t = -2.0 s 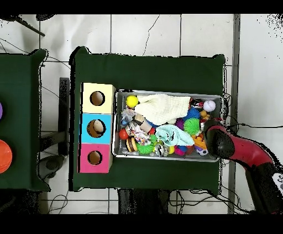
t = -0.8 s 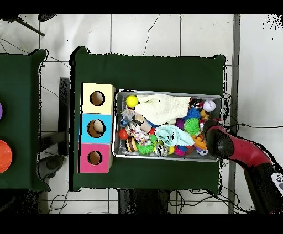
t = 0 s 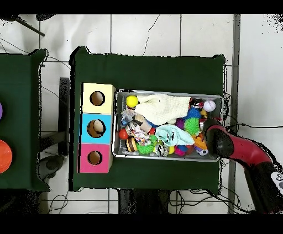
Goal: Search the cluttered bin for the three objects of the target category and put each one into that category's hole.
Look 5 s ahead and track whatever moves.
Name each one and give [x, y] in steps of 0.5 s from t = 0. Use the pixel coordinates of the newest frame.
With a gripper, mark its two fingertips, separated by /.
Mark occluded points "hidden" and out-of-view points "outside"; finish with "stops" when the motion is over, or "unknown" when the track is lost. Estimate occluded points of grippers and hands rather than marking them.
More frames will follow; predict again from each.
small tan toy figure: [204, 117] [202, 117] [198, 121] [187, 127] [170, 133] [149, 139] hidden hidden [111, 172] [109, 175] [102, 182]
gripper: [206, 115]/[206, 115] [203, 117]/[204, 117] [201, 120]/[201, 119] [190, 126]/[190, 126] [174, 131]/[174, 131] [150, 137]/[151, 137] [133, 145]/[133, 145] [121, 158]/[122, 158] [115, 172]/[116, 172] [113, 178]/[114, 178] [104, 187]/[104, 187]

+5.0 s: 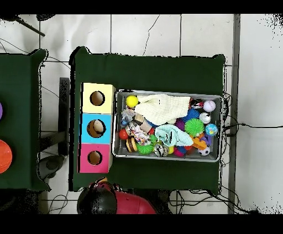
small tan toy figure: [103, 182] [92, 188] [90, 190] [90, 189] [89, 187] [87, 186] hidden hidden hidden [92, 167] [100, 162]
gripper: [106, 185]/[107, 185] [95, 190]/[95, 190] [92, 192]/[93, 193] [93, 190]/[94, 190] [93, 189]/[93, 189] [90, 187]/[91, 187] [88, 190]/[89, 190] [87, 185]/[87, 185] [85, 175]/[86, 175] [91, 171]/[91, 171] [102, 165]/[102, 165]

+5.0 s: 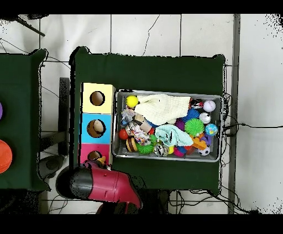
small tan toy figure: [101, 162] [102, 162] [100, 162] [96, 161] [94, 161] [94, 161] [94, 161] [93, 161] [91, 162] [91, 161] [92, 155]
gripper: [104, 164]/[105, 164] [105, 165]/[106, 165] [103, 165]/[103, 165] [97, 165]/[98, 165] [96, 164]/[97, 164] [96, 163]/[97, 164] [92, 162]/[101, 164] [91, 163]/[100, 164] [88, 163]/[97, 165] [88, 164]/[97, 165] [90, 155]/[99, 156]

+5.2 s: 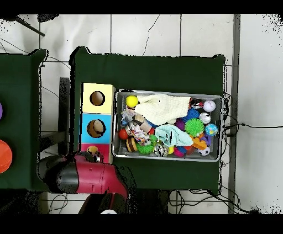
small tan toy figure: [92, 152] [93, 148] [94, 149] [94, 154] hidden hidden hidden [96, 157] [96, 156] [95, 158] [93, 159]
gripper: [90, 152]/[100, 153] [91, 148]/[101, 149] [91, 149]/[101, 149] [92, 157]/[102, 158] [93, 166]/[102, 166] [94, 165]/[103, 166] [94, 164]/[103, 165] [94, 159]/[103, 159] [94, 158]/[103, 159] [92, 161]/[101, 162] [90, 162]/[99, 163]

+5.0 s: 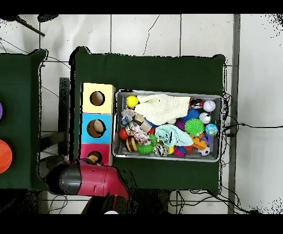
gripper: [90, 162]/[99, 163] [91, 163]/[98, 164] [95, 164]/[95, 164] [91, 164]/[99, 165] [90, 164]/[99, 165] [90, 163]/[99, 164] [99, 157]/[108, 157] [120, 148]/[129, 148] [141, 137]/[150, 138] [151, 142]/[159, 142] [148, 142]/[157, 142]

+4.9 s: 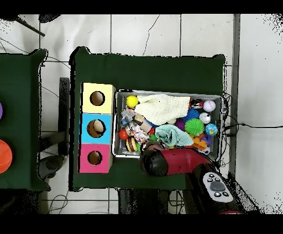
gripper: [149, 142]/[157, 142] [147, 142]/[156, 141] [149, 141]/[157, 140] [151, 143]/[159, 141] [154, 143]/[162, 140] [157, 140]/[165, 136] [161, 136]/[168, 131] [168, 133]/[174, 127] [171, 129]/[177, 124] [174, 127]/[174, 127] [175, 127]/[175, 127]

